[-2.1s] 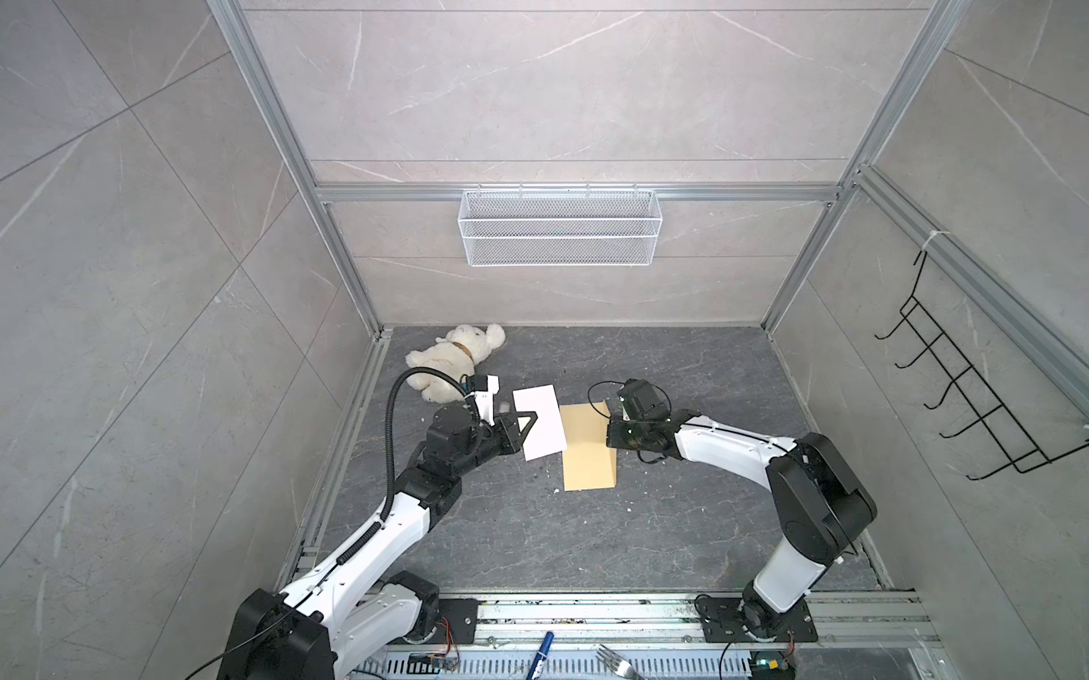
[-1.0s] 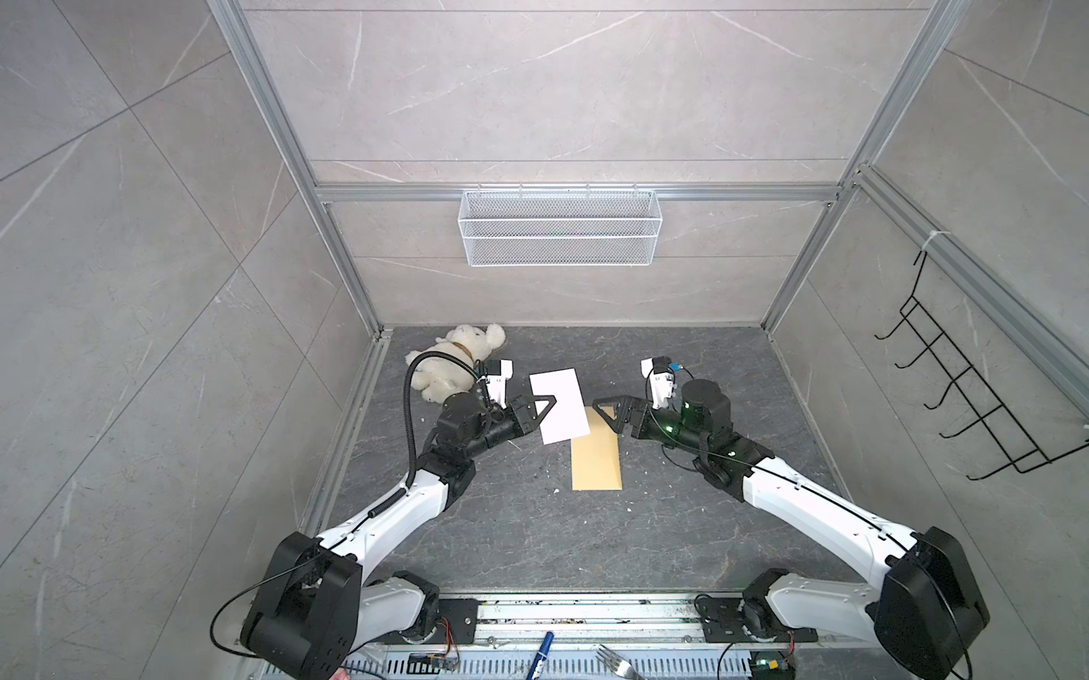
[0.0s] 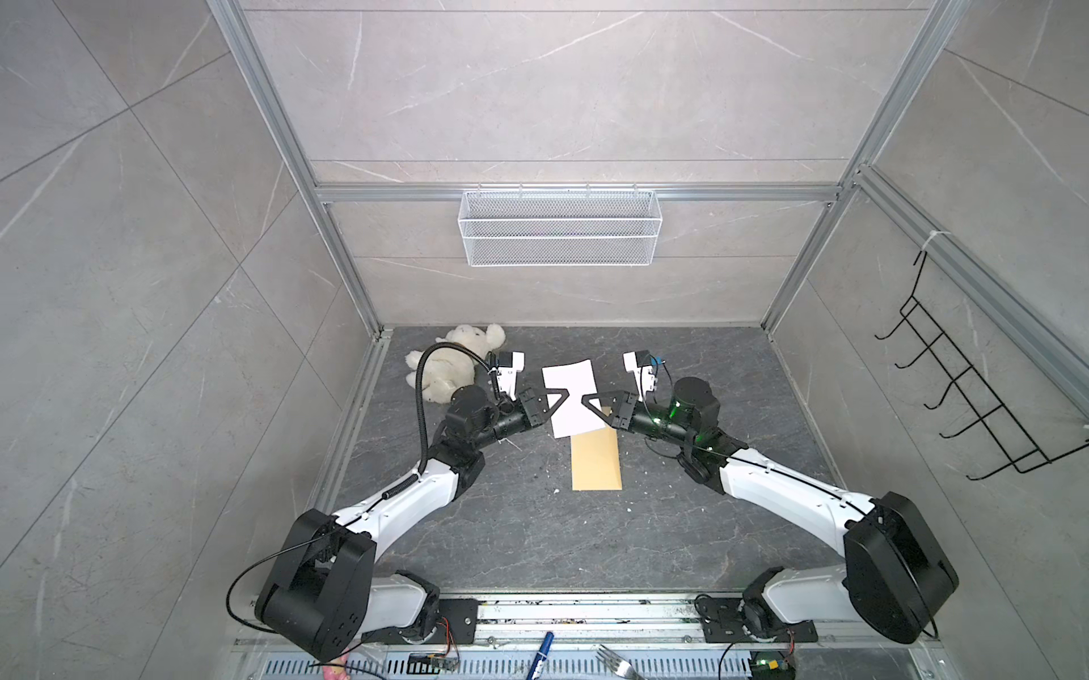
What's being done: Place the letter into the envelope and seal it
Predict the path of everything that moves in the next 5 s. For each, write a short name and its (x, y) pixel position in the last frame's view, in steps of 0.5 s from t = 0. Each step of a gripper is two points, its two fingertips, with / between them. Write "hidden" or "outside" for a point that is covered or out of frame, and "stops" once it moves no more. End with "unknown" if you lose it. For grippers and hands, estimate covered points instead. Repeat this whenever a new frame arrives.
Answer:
white paper letter: (573, 399) (581, 418) (583, 436) (580, 448) (579, 451) (580, 452) (580, 453) (579, 448) (582, 415) (588, 391) (594, 387)
robot's left gripper: (568, 394)/(569, 394) (571, 408)/(572, 408) (578, 435)/(579, 435) (574, 443)/(575, 443) (569, 447)/(570, 447) (572, 446)/(573, 446) (573, 448)/(573, 448) (572, 446)/(573, 446) (585, 408)/(586, 408) (586, 385)/(587, 385) (590, 380)/(590, 380)
robot's right gripper: (582, 400)/(582, 400) (597, 408)/(621, 413) (604, 431)/(641, 430) (611, 433)/(648, 427) (625, 436)/(661, 426) (632, 443)/(666, 430) (632, 446)/(665, 433) (621, 437)/(658, 427) (604, 416)/(638, 413) (608, 401)/(625, 407) (604, 391)/(607, 394)

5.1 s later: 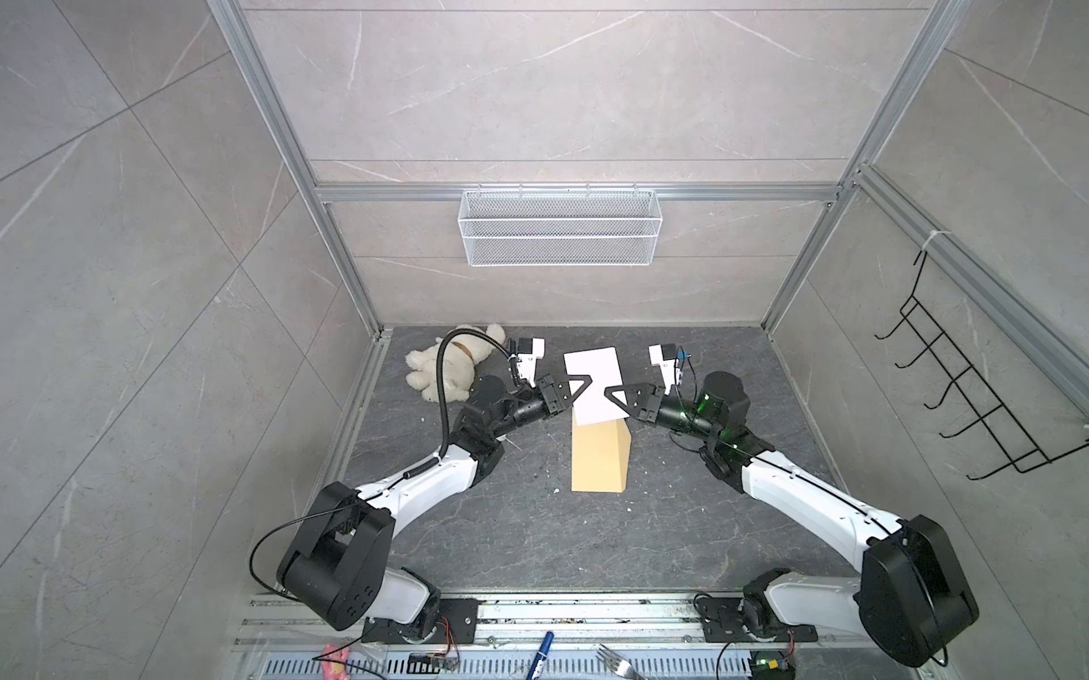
white paper letter: (596, 386) (614, 403) (626, 420) (636, 437) (634, 439) (631, 441) (629, 442) stops
robot's left gripper: (590, 380)/(590, 380) (571, 409)/(585, 406) (571, 445)/(587, 443) stops
robot's right gripper: (605, 392)/(606, 393) (621, 408)/(621, 408) (633, 432)/(634, 432) (638, 438)/(639, 438) (636, 439)/(637, 440) (636, 438)/(637, 439) (634, 441)/(635, 441) (631, 441)/(631, 441) (626, 443)/(627, 443) (621, 447)/(622, 447) (613, 446)/(626, 447)

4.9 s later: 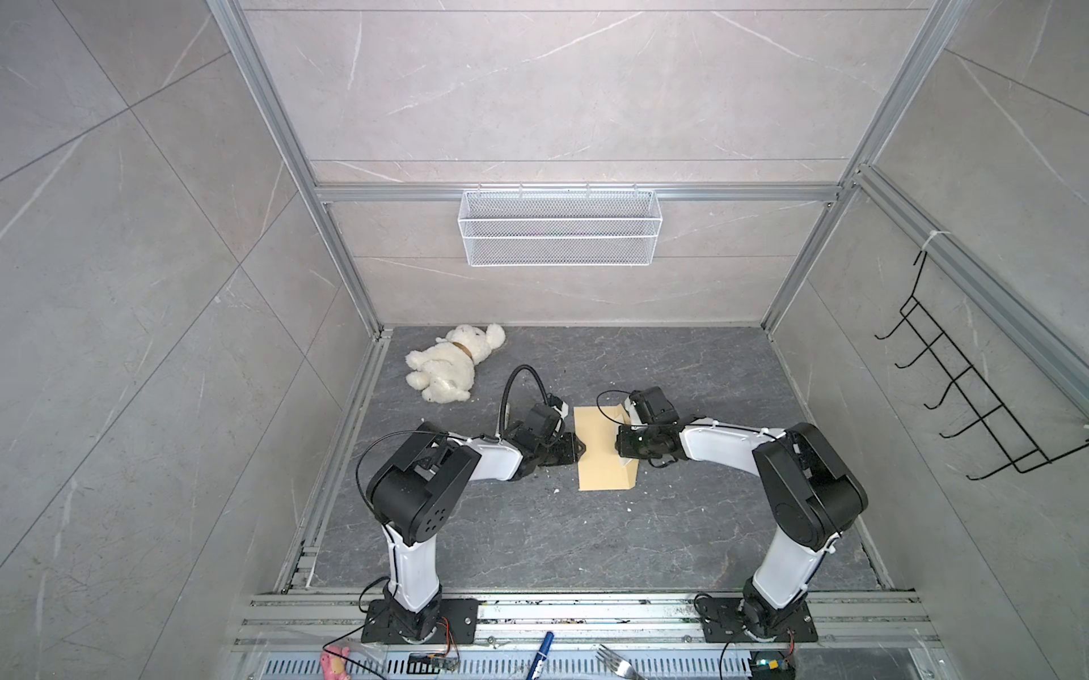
robot's right gripper: (616, 447)/(622, 447) (609, 441)/(637, 444) (611, 447)/(647, 445) (614, 448)/(649, 445) (621, 456)/(652, 453) (622, 457)/(651, 455) (619, 457)/(646, 456) (614, 454)/(640, 455) stops

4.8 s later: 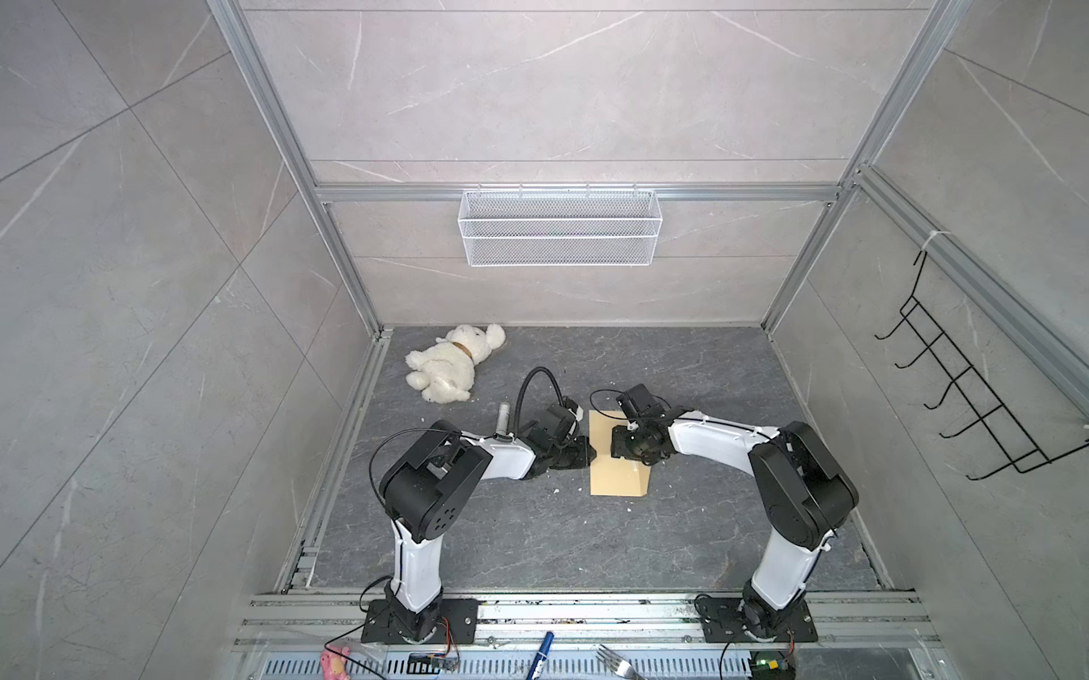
robot's left gripper: (591, 456)/(597, 456) (586, 449)/(597, 449) (608, 417)/(627, 423) (643, 436)/(664, 445) (634, 441)/(651, 449) (637, 444)/(638, 445) (628, 432)/(628, 433) (615, 462)/(615, 463) (611, 461)/(611, 477) (618, 405)/(641, 447) (598, 429)/(624, 462)
robot's right gripper: (610, 450)/(632, 453) (604, 441)/(633, 445) (655, 406)/(694, 411) (700, 426)/(739, 441) (703, 428)/(739, 446) (701, 428)/(736, 446) (701, 429)/(736, 446) (699, 433)/(734, 449) (695, 435)/(730, 451) (686, 430)/(720, 444) (681, 430)/(715, 443)

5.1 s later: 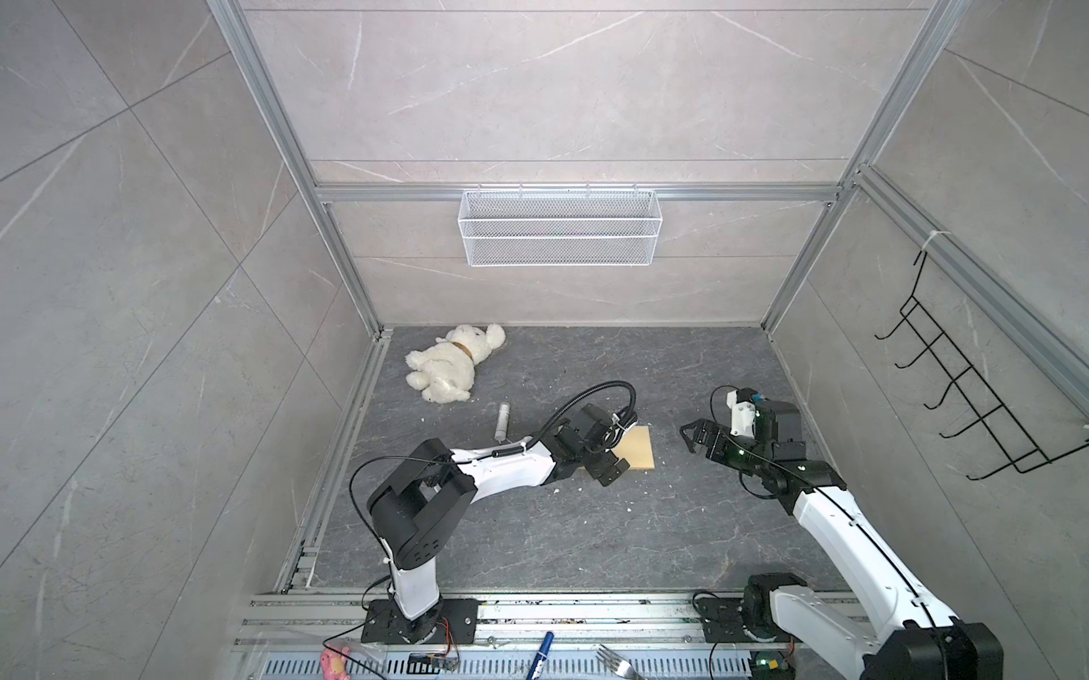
white glue stick: (502, 422) (502, 422) (502, 422) (502, 422) (502, 422) hidden hidden (502, 422) (502, 422) (503, 422) (549, 403)
robot's left gripper: (596, 430)/(623, 463) (591, 436)/(619, 467) (587, 445)/(615, 475) (586, 451)/(614, 481) (581, 426)/(614, 455) (496, 403)/(537, 416) (487, 426)/(517, 431) (492, 421)/(512, 423) (496, 425)/(509, 426) (502, 424)/(512, 425) (548, 397)/(556, 403)
robot's right gripper: (681, 430)/(714, 443) (680, 433)/(713, 445) (679, 434)/(712, 445) (678, 434)/(711, 445) (678, 433)/(711, 444) (682, 429)/(715, 438) (679, 429)/(711, 436) (677, 430)/(708, 437) (676, 431)/(707, 437) (674, 432)/(704, 438) (671, 417)/(694, 420)

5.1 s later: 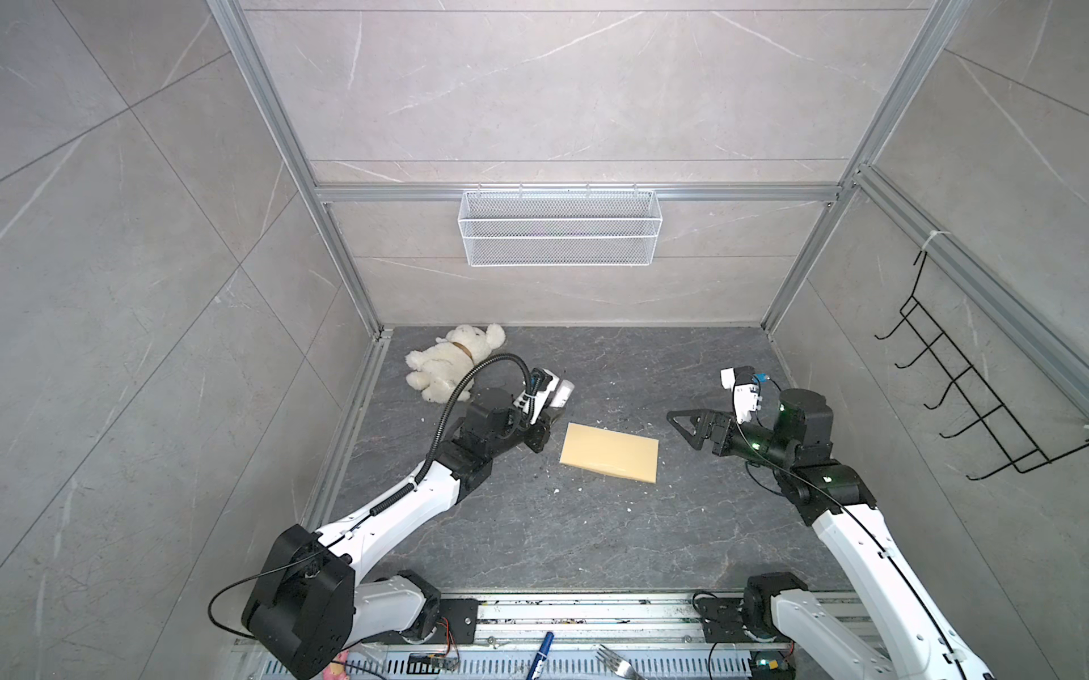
white glue stick: (558, 399) (585, 440) (580, 445) (579, 449) (578, 449) (579, 450) (580, 449) (582, 453) (585, 456) (580, 459) (575, 452)
robot's left gripper: (556, 404)/(564, 411) (581, 440)/(587, 450) (580, 442)/(586, 452) (583, 444)/(588, 455) (582, 445)/(588, 456) (583, 441)/(591, 458) (586, 445)/(591, 456) (594, 447)/(598, 458) (591, 453)/(595, 465) (583, 457)/(587, 468) (579, 448)/(584, 459)
robot's right gripper: (668, 416)/(690, 417) (631, 430)/(655, 421) (597, 439)/(622, 425) (588, 438)/(603, 431) (586, 439)/(594, 436) (583, 442)/(591, 439) (583, 443)/(591, 439) (594, 445)/(601, 440) (602, 438)/(609, 432) (638, 397)/(647, 394) (667, 400)/(676, 400)

